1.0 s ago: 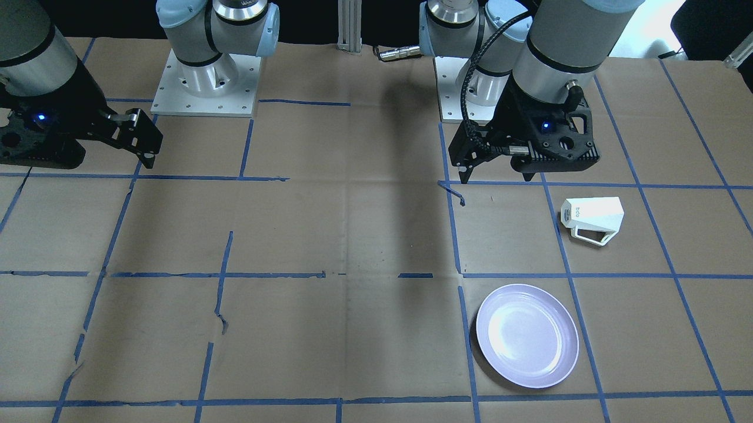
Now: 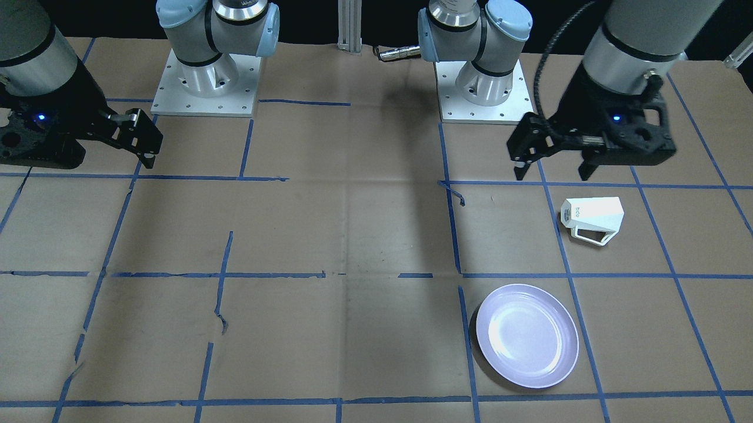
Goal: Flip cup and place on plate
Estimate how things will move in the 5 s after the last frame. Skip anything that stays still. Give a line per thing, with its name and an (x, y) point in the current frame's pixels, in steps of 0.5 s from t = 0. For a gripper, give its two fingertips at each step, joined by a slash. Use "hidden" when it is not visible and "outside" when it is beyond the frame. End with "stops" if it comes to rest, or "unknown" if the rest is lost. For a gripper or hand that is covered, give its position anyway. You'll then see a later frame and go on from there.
white faceted cup with handle: (592, 217) (592, 217) (592, 217) (592, 217) (592, 217) (592, 217) (592, 218) (591, 219) (597, 217) (619, 194) (639, 175)
robot's left gripper: (578, 176)/(520, 176) (694, 170)/(642, 163) (723, 163)/(690, 146) (685, 189)/(670, 164) (647, 220)/(643, 193) (623, 232)/(624, 205) (613, 224)/(620, 199) (609, 220)/(613, 207) (613, 214)/(613, 213) (643, 190)/(643, 189) (673, 140)/(673, 139)

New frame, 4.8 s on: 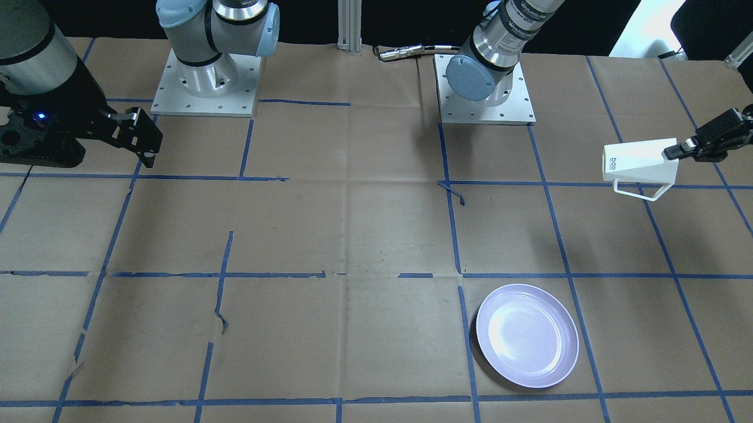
white faceted cup with handle: (640, 165) (637, 192) (633, 220) (624, 258) (598, 313) (569, 320) (540, 327) (533, 327) stops
robot's left gripper: (664, 157)/(664, 156) (672, 138)/(671, 137) (654, 180)/(652, 180) (604, 245)/(602, 245) (580, 303)/(577, 302) (550, 320)/(548, 320) (527, 330)/(525, 330) (520, 330)/(518, 330) (545, 324)/(513, 320) (573, 264)/(518, 257) (552, 189)/(495, 188)

